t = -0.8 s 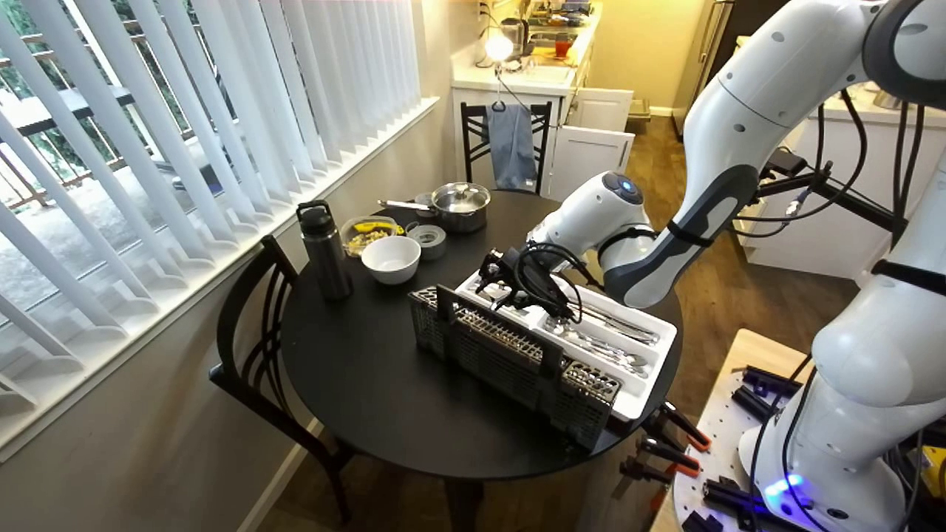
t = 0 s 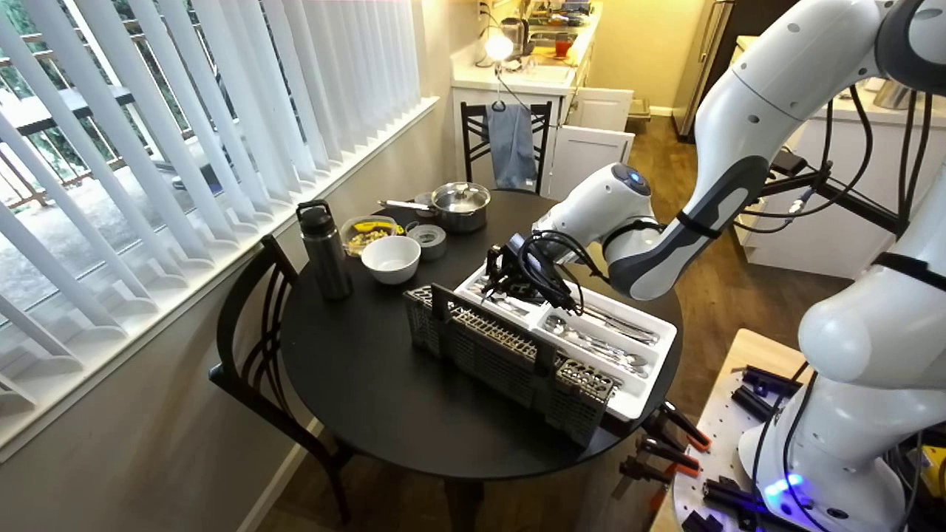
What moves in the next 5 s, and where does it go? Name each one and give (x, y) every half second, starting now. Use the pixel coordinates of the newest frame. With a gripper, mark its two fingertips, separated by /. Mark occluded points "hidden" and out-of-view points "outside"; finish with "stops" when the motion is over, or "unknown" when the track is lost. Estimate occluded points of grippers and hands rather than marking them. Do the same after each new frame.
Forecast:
black cutlery basket: (507, 362) (510, 358) (513, 354) (505, 354) (495, 355) (488, 356) stops
silver table knife: (475, 306) (484, 294) (494, 282) (503, 269) (512, 256) (524, 245) (550, 242) (574, 242) (576, 280) (586, 295) (596, 307)
gripper: (487, 295)/(485, 292) (497, 292)/(495, 289) (507, 268)/(506, 265) (514, 232)/(512, 230) (524, 215)/(522, 212) (529, 209)/(527, 207) (533, 208)/(531, 206) (579, 205)/(577, 203) (575, 243)/(573, 242) (580, 276)/(578, 274) (590, 283)/(587, 282)

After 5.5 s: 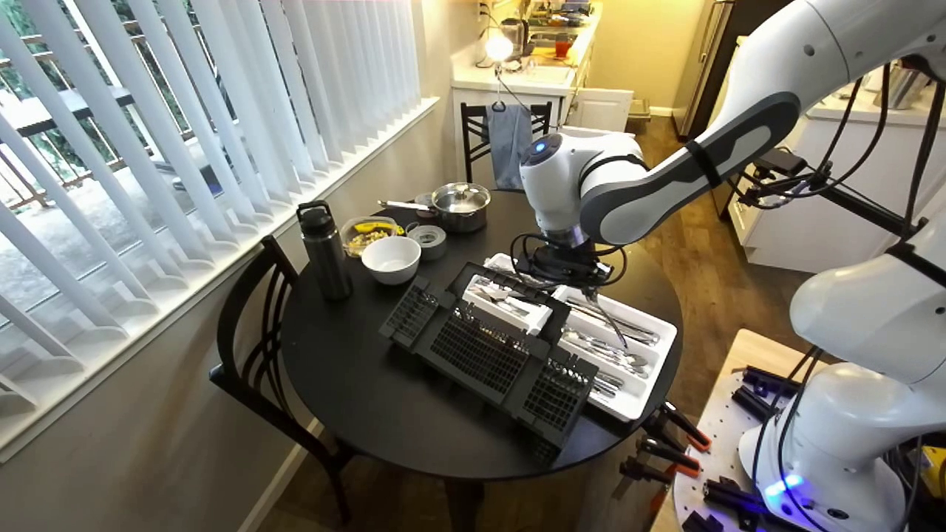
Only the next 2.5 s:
gripper: (590, 290)/(588, 290) (594, 293)/(578, 288) (596, 288)/(563, 278) (592, 279)/(558, 265) stops

